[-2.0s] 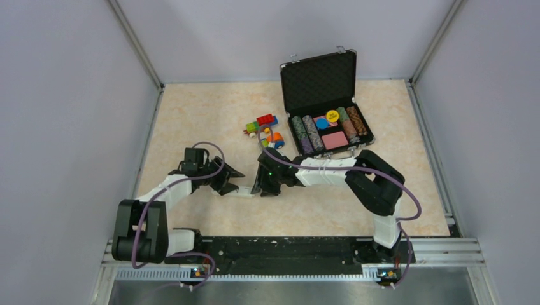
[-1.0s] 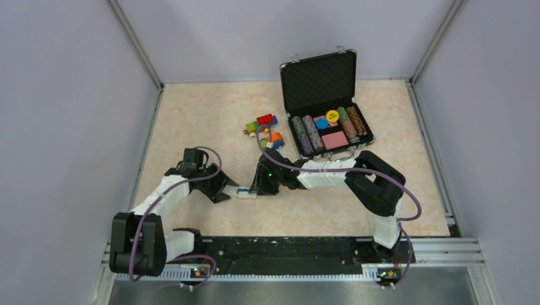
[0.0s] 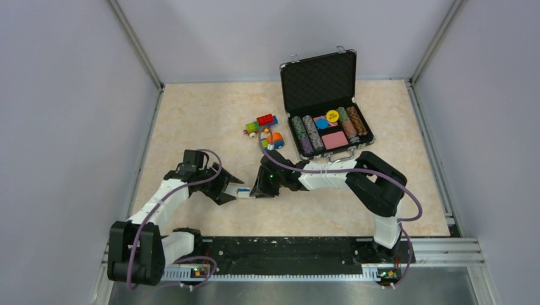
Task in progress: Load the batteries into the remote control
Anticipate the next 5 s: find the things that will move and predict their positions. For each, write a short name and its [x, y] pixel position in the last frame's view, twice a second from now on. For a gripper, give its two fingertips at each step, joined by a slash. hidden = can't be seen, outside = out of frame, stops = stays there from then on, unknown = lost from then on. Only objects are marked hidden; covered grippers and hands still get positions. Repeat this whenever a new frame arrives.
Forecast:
robot's left gripper: [235, 197]/[243, 183] [237, 200]/[244, 186] [239, 196]/[242, 190] [240, 197]/[242, 192] [240, 196]/[242, 191] [241, 194]/[242, 193] [241, 195]/[241, 194] [241, 197]/[242, 195] stops

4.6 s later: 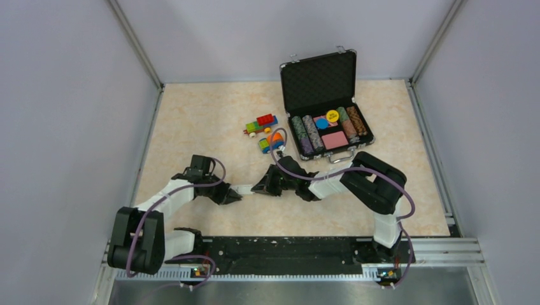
robot's left gripper: [241, 198]/[241, 197] [237, 195]/[237, 195] [234, 194]/[235, 193] [232, 195]/[236, 191] [233, 196]/[237, 190] [233, 196]/[238, 189] [225, 186]/[231, 179] [224, 194]/[229, 188] stops

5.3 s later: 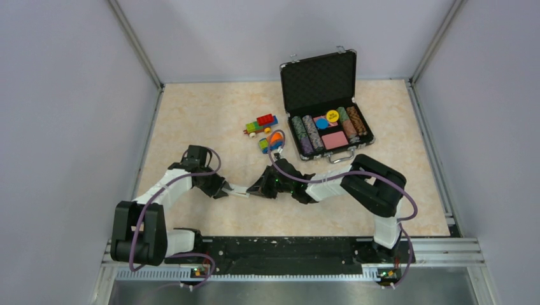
robot's left gripper: [228, 194]/[231, 190] [228, 194]/[231, 190] [229, 194]/[232, 190] [230, 194]/[233, 190] [230, 194]/[233, 190] [230, 194]/[233, 190] [218, 182]/[223, 177] [210, 182]/[220, 176] [211, 184]/[218, 180] [212, 182]/[216, 179] [215, 178]/[218, 176]

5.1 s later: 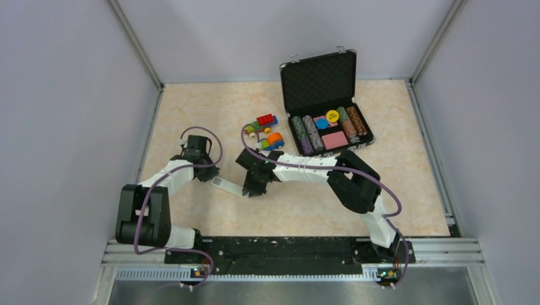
white remote control: [230, 187] [230, 185] [231, 186] [231, 186] [231, 186] [231, 186] [234, 174] [220, 145] [218, 138] [219, 153] [225, 179]
robot's left gripper: [216, 177]/[218, 176] [225, 171]/[226, 170] [231, 177]/[234, 175] [208, 159]/[218, 151] [187, 165]/[201, 146] [193, 173]/[202, 152] [204, 172]/[213, 154] [209, 149]/[216, 137] [219, 138]/[222, 132] [216, 148]/[220, 143] [224, 183]/[231, 178]
robot's right gripper: [245, 195]/[249, 196] [244, 197]/[248, 198] [245, 192]/[256, 195] [243, 187]/[257, 182] [239, 197]/[250, 185] [244, 196]/[249, 189] [246, 187]/[253, 185] [228, 157]/[231, 160] [224, 151]/[226, 156] [235, 163]/[241, 175] [267, 164]/[280, 171]

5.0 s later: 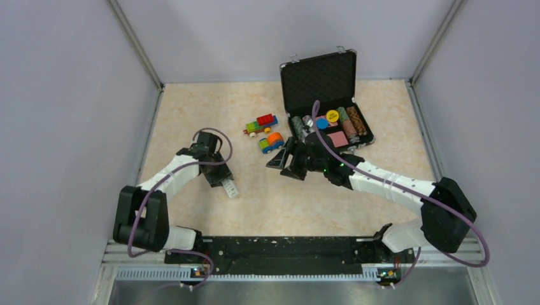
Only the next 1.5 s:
robot's left gripper: [224, 183]/[231, 179] [221, 188]/[237, 180] [206, 172]/[228, 162] [156, 185]/[177, 173]
robot's right gripper: [268, 164]/[280, 171] [283, 166]/[301, 172] [323, 154]/[349, 158] [442, 144]/[465, 158]

